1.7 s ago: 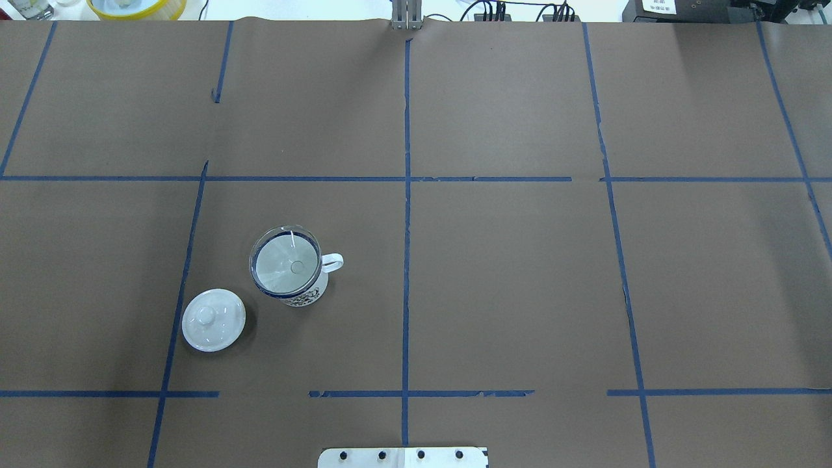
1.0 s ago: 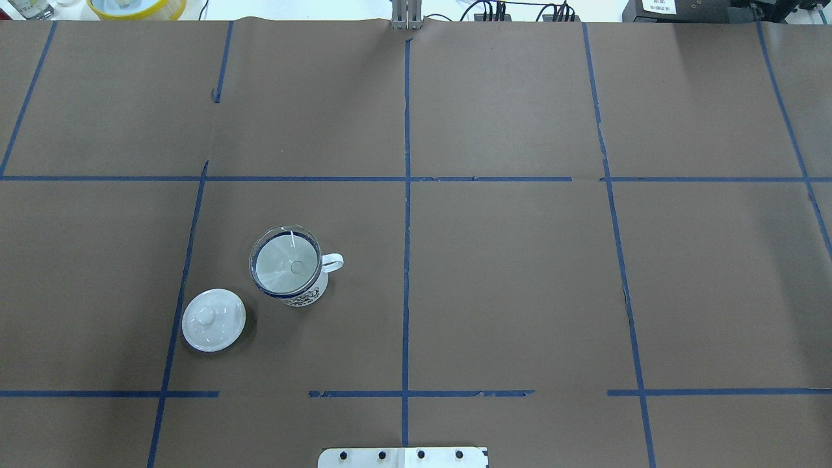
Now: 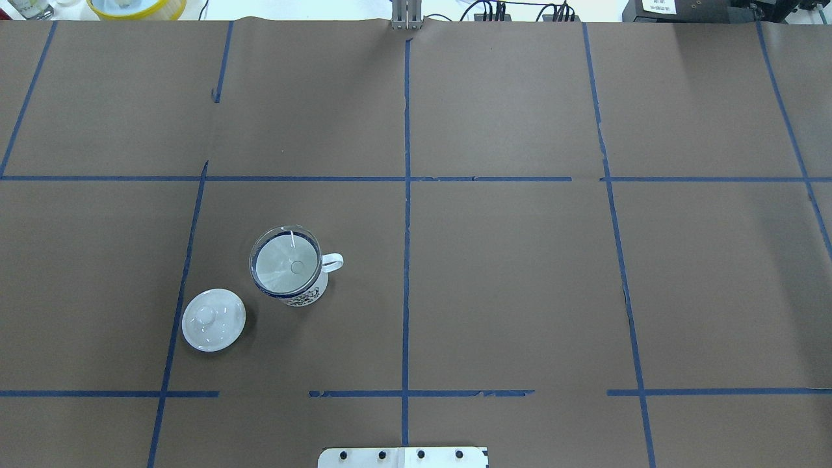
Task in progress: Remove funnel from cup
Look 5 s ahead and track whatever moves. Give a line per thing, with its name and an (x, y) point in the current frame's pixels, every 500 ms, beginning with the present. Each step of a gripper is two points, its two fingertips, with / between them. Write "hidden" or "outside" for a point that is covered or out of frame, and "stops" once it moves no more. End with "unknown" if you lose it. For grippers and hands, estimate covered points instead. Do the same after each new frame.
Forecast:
clear glass funnel: (286, 263) (286, 263) (286, 263) (286, 263) (286, 263) (286, 263) (284, 261) (270, 244) (262, 177) (271, 116) (264, 114)
robot's left gripper: outside (2, 97)/(48, 101) (202, 170)/(252, 158) (287, 238)/(339, 224) (296, 250)/(338, 240) (303, 250)/(333, 243) (316, 248)/(318, 247) (303, 239)/(305, 239) (288, 153)/(291, 152) (280, 72)/(281, 70) (259, 75)/(260, 73)

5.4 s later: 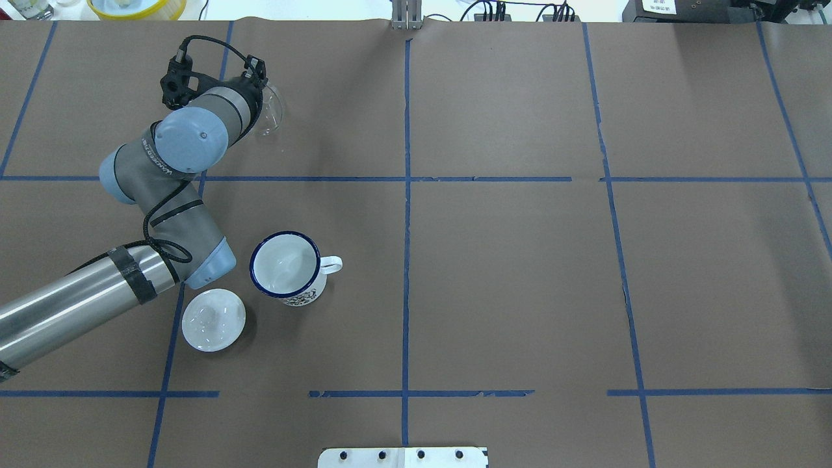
robot's left gripper: (261, 86)/(262, 83) (254, 97)/(272, 62) (234, 113)/(269, 84) (174, 161)/(223, 149) (140, 232)/(193, 225) (162, 294)/(215, 291) (180, 314)/(230, 313) (185, 316)/(229, 314) (187, 315)/(230, 314) (202, 314)/(223, 313) (195, 303)/(215, 302)

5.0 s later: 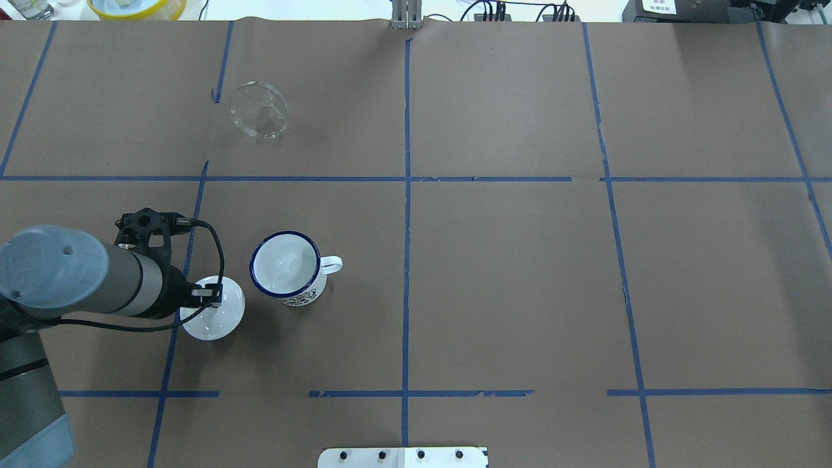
white lid with knob: (212, 308) (180, 274) (224, 246) (267, 238) (283, 254) (283, 263) stops
robot's left gripper: (195, 302)/(214, 302) (153, 270)/(175, 270) (224, 232)/(247, 231) (260, 225)/(281, 224) (268, 243)/(290, 241) (268, 254)/(289, 252) stops

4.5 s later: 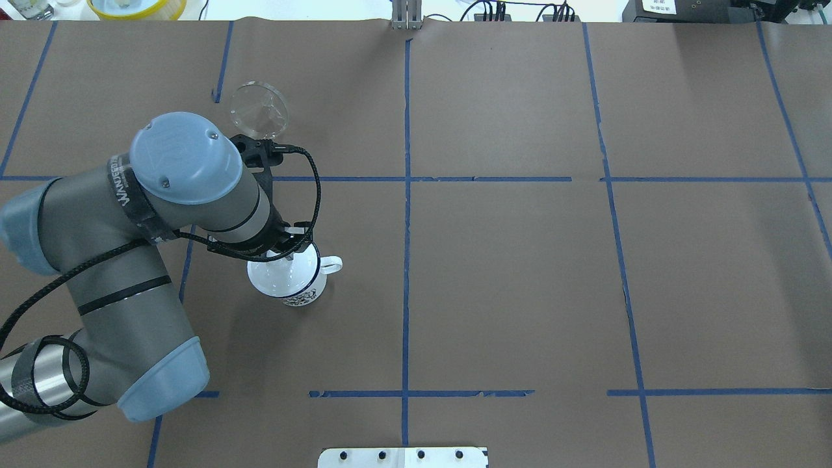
robot's left gripper: (267, 256)/(288, 255) (267, 257)/(288, 255) (268, 257)/(289, 255) (253, 256)/(301, 253) (243, 246)/(301, 244) (133, 159)/(192, 170) outside outside outside stops

